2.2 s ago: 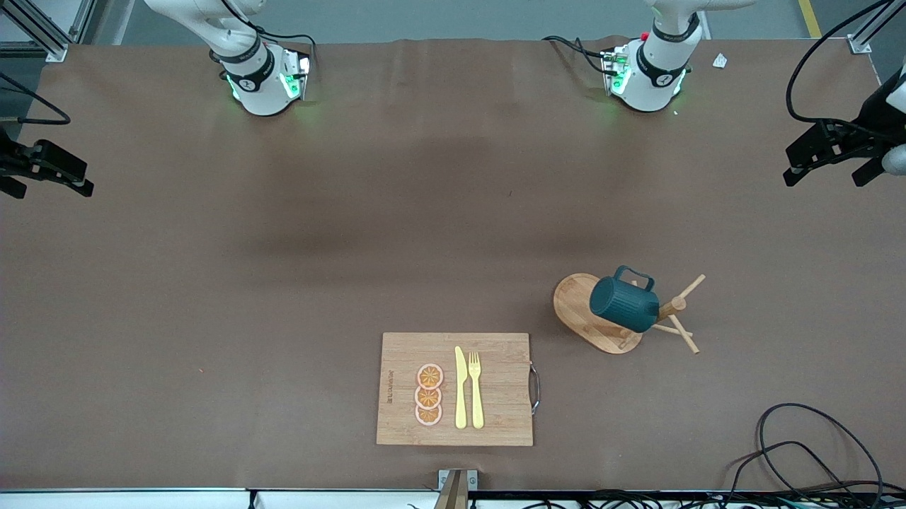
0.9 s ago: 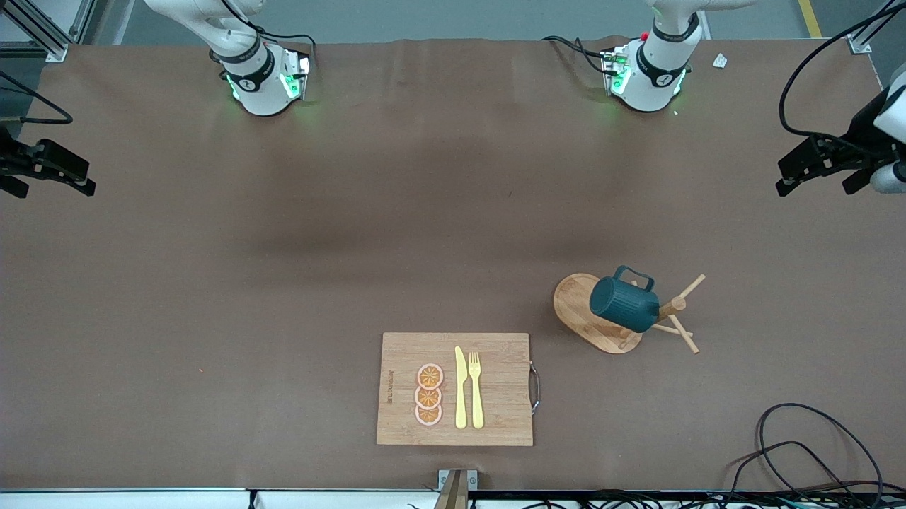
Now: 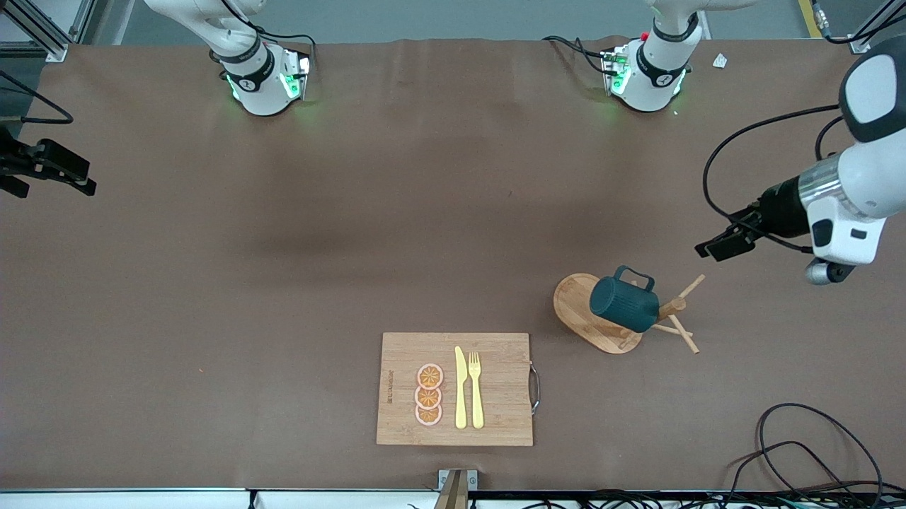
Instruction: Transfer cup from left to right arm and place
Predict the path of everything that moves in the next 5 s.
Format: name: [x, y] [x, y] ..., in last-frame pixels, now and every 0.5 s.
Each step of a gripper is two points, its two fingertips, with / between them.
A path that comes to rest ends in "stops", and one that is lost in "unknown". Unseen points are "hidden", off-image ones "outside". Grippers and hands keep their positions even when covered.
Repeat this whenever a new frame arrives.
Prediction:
dark teal cup: [624, 301] [624, 301] [624, 301] [624, 301] [624, 301] [624, 301] [624, 301] [619, 302] [615, 304] [595, 296] [544, 269]
robot's left gripper: [700, 252]/[729, 223] [667, 283]/[688, 247] [647, 306]/[660, 266] [633, 315]/[643, 274] [629, 320]/[638, 279] [624, 326]/[633, 284] [622, 327]/[629, 286] [619, 326]/[626, 290] [619, 330]/[626, 293] [594, 320]/[603, 283] [538, 286]/[556, 254]

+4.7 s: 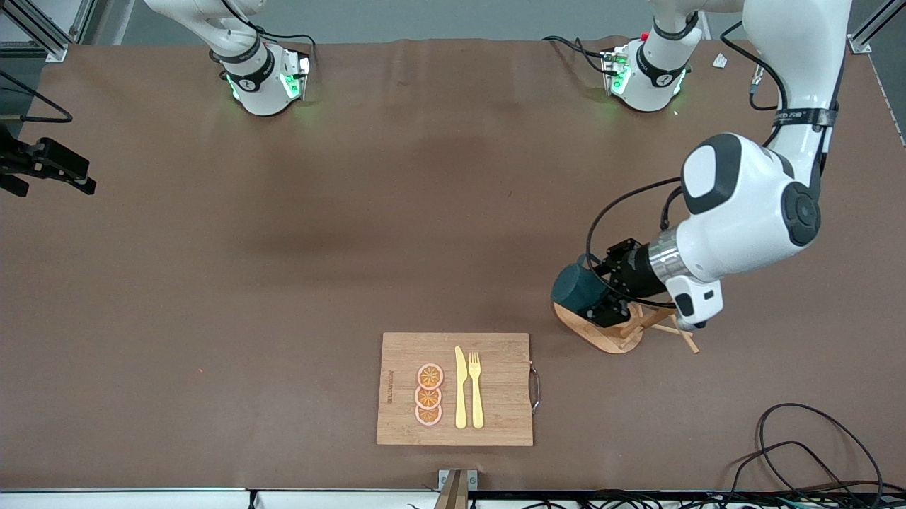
dark teal cup: [585, 291] [522, 257] [484, 239] [446, 237] [411, 233] stops
robot's left gripper: [582, 313]/[591, 277] [509, 269]/[532, 241] [458, 242]/[492, 225] [420, 237]/[456, 228] [391, 235]/[426, 234] [392, 231]/[423, 233] [391, 228]/[422, 229] [389, 222]/[424, 221] [388, 206]/[425, 199] [387, 198]/[426, 185] [426, 229]/[473, 216]

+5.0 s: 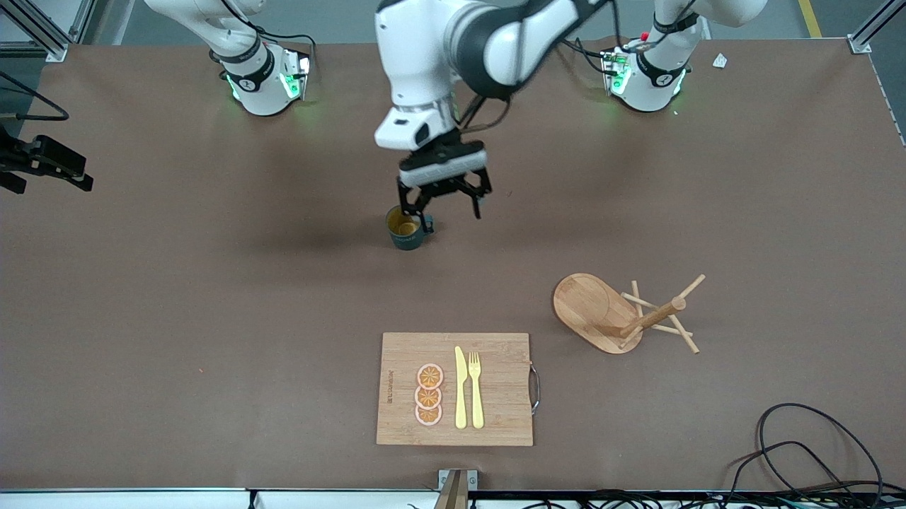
dark teal cup: [408, 228] [408, 228] [408, 228] [408, 228] [408, 228] [408, 228] [408, 228] [408, 228] [408, 228] [378, 229] [330, 231]
robot's left gripper: [427, 231]/[475, 218] [504, 261]/[557, 250] [612, 269]/[670, 267] [680, 236]/[744, 244] [762, 205]/[830, 214] [804, 189]/[875, 195] [781, 181]/[849, 188] [778, 191]/[844, 195] [788, 194]/[855, 198] [789, 194]/[856, 198] [781, 196]/[847, 200]
robot's right gripper: [26, 188]/[88, 185] [36, 185]/[97, 183] [102, 209]/[155, 205] [193, 219]/[240, 222] [333, 226]/[374, 227] [339, 232]/[379, 231] [363, 215]/[401, 215] [362, 222]/[399, 222] [370, 226]/[397, 226] [383, 228]/[385, 228] [332, 240]/[334, 240]

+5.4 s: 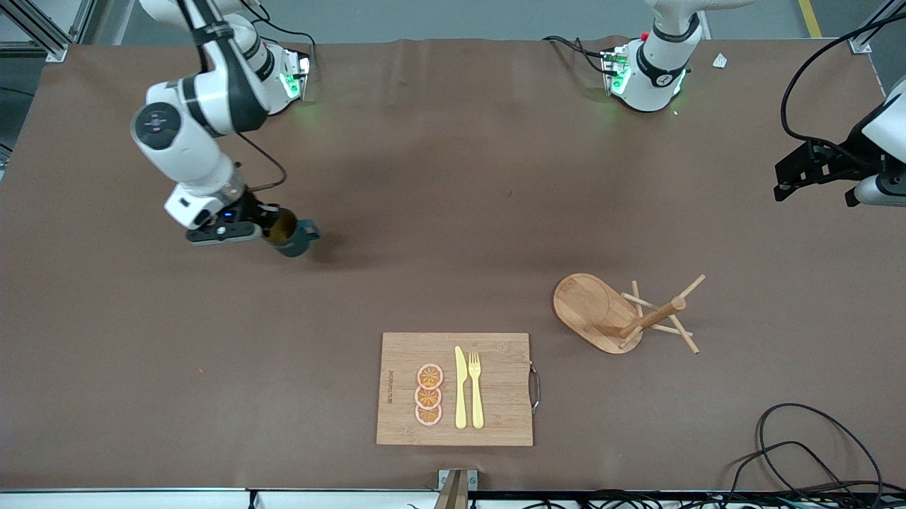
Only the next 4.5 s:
dark teal cup: [289, 233] [227, 232] [216, 232] stops
robot's right gripper: [264, 233]/[266, 233] [192, 232]/[194, 231] [195, 234]/[197, 234] [186, 236]/[192, 234] [175, 234]/[207, 225] [137, 228]/[175, 215] [74, 206]/[116, 191] [101, 157]/[153, 152] [63, 162]/[121, 163] [53, 162]/[113, 164]

